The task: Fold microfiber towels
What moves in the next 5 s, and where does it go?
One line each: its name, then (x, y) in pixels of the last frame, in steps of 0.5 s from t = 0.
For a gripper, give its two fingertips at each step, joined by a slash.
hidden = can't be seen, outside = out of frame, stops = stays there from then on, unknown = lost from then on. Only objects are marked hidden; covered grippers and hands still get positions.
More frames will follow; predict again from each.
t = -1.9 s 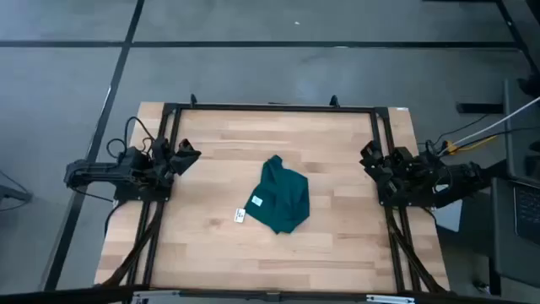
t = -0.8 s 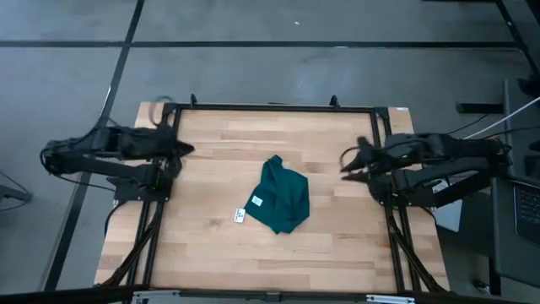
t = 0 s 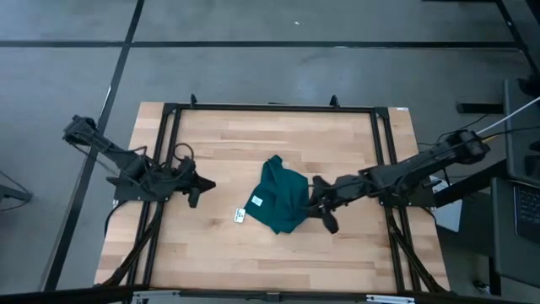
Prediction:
green microfiber towel: (279, 198) (279, 198) (279, 198) (279, 198) (279, 198) (277, 203) (284, 187) (301, 156) stops
robot's left gripper: (216, 185)/(216, 186) (214, 188)/(214, 189) (208, 196)/(208, 198) (202, 200)/(202, 202) (199, 201)/(199, 203) (199, 198)/(199, 200) (199, 192)/(199, 192) (201, 198)/(201, 199) (220, 192)/(220, 193) (215, 194)/(215, 194) (212, 193)/(212, 193)
robot's right gripper: (301, 218)/(300, 212) (289, 220)/(291, 214) (279, 210)/(283, 203) (291, 208)/(296, 201) (289, 212)/(292, 207) (273, 209)/(273, 209) (312, 125)/(312, 125) (284, 197)/(287, 189) (293, 200)/(297, 194) (295, 188)/(301, 177) (293, 195)/(298, 185)

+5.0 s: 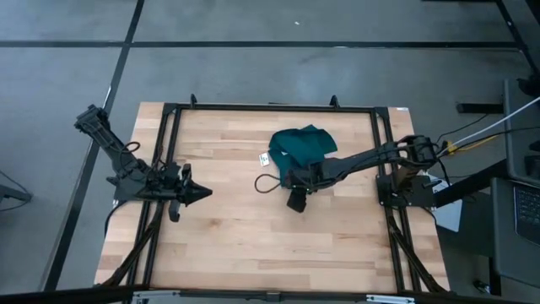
green microfiber towel: (300, 155) (297, 160) (266, 199) (271, 200) (283, 190) (283, 189) (283, 189) (283, 189) (278, 193) (254, 230) (262, 242)
robot's left gripper: (212, 193)/(212, 193) (211, 191)/(211, 191) (203, 185)/(203, 185) (201, 185)/(201, 185) (203, 195)/(203, 195) (211, 208)/(211, 208) (211, 209)/(211, 209) (210, 210)/(210, 210) (208, 204)/(207, 204) (204, 193)/(204, 193) (204, 194)/(204, 194)
robot's right gripper: (293, 195)/(298, 185) (286, 189)/(286, 189) (272, 175)/(273, 174) (300, 149)/(302, 146) (279, 172)/(283, 165) (282, 229)/(284, 223) (275, 236)/(277, 223) (272, 239)/(274, 228) (256, 225)/(256, 224) (273, 219)/(273, 219) (285, 261)/(285, 261)

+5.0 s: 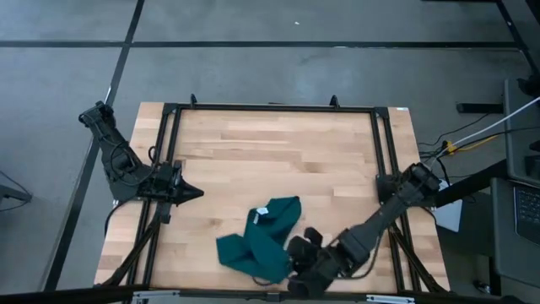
green microfiber towel: (262, 242) (267, 247) (267, 247) (267, 247) (267, 247) (262, 234) (241, 183) (235, 173) stops
robot's left gripper: (204, 194)/(204, 194) (220, 219)/(220, 219) (241, 213)/(240, 218) (254, 212)/(251, 219) (261, 212)/(260, 218) (252, 194)/(252, 194) (233, 139)/(233, 140) (219, 134)/(219, 134) (223, 138)/(223, 138) stops
robot's right gripper: (285, 261)/(285, 261) (284, 245)/(291, 238) (291, 229)/(298, 222) (297, 224)/(303, 218) (299, 226)/(304, 221) (299, 227)/(304, 222) (300, 224)/(304, 220) (297, 224)/(303, 217) (285, 208)/(290, 204) (267, 206)/(271, 204) (272, 200)/(280, 198)

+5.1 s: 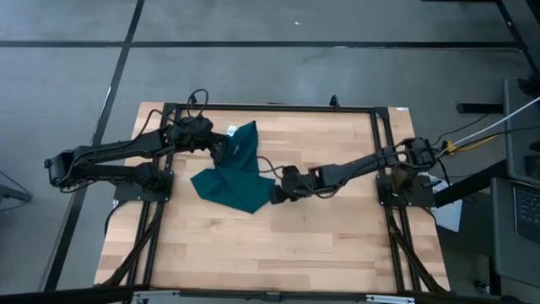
green microfiber towel: (235, 172) (235, 172) (235, 172) (238, 171) (243, 169) (244, 169) (244, 169) (245, 170) (245, 170) (252, 177) (267, 180)
robot's left gripper: (226, 137)/(226, 137) (226, 135)/(226, 135) (223, 131)/(223, 131) (216, 124)/(216, 124) (209, 119)/(209, 119) (197, 118)/(201, 120) (205, 132)/(206, 134) (233, 158)/(234, 160) (258, 159)/(259, 163) (286, 169)/(286, 171) (299, 168)/(300, 170)
robot's right gripper: (272, 198)/(281, 196) (270, 198)/(277, 195) (268, 199)/(275, 197) (280, 199)/(280, 198) (298, 201)/(299, 201) (300, 194)/(307, 194) (305, 176)/(311, 175) (316, 164)/(322, 163) (325, 172)/(330, 170) (337, 182)/(338, 180) (350, 182)/(351, 180)

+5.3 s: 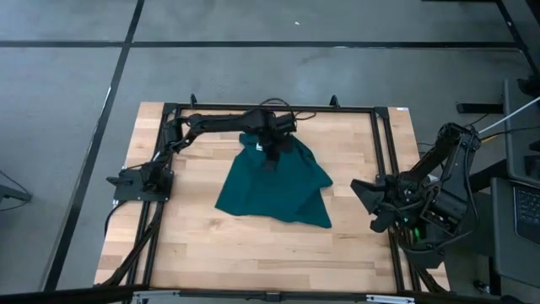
green microfiber towel: (275, 182) (275, 182) (275, 182) (275, 182) (275, 181) (275, 180) (276, 179) (276, 177) (278, 172) (273, 184) (265, 201)
robot's left gripper: (279, 162)/(278, 166) (268, 162)/(268, 165) (262, 156)/(262, 156) (254, 140)/(254, 141) (253, 136)/(253, 140) (250, 139)/(249, 145) (253, 135)/(253, 140) (253, 134)/(253, 135) (260, 119)/(260, 119) (228, 210)/(228, 210) (223, 216)/(223, 217)
robot's right gripper: (352, 185)/(353, 181) (349, 187)/(351, 181) (357, 182)/(359, 177) (356, 185)/(358, 180) (355, 187)/(357, 180) (355, 186)/(357, 180) (355, 186)/(357, 180) (355, 185)/(357, 181) (348, 180)/(350, 176) (339, 174)/(340, 172) (309, 192)/(312, 190)

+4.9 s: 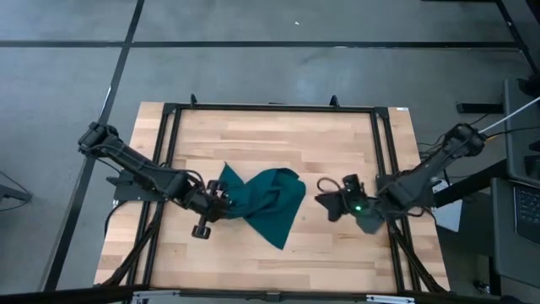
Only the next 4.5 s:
green microfiber towel: (265, 201) (265, 201) (265, 201) (266, 201) (266, 201) (267, 199) (268, 189) (261, 184) (252, 223) (243, 240)
robot's left gripper: (222, 216)/(222, 217) (226, 215)/(226, 215) (228, 212)/(228, 212) (229, 210)/(229, 210) (229, 210)/(229, 210) (229, 210)/(229, 210) (225, 150)/(225, 151) (217, 193)/(217, 193) (189, 247)/(189, 248) (178, 254)/(177, 256)
robot's right gripper: (315, 197)/(318, 195) (307, 177)/(312, 171) (298, 168)/(302, 160) (290, 174)/(292, 166) (286, 171)/(288, 164) (282, 167)/(284, 163) (297, 137)/(297, 137) (307, 210)/(307, 210) (308, 265)/(308, 265) (308, 270)/(309, 265)

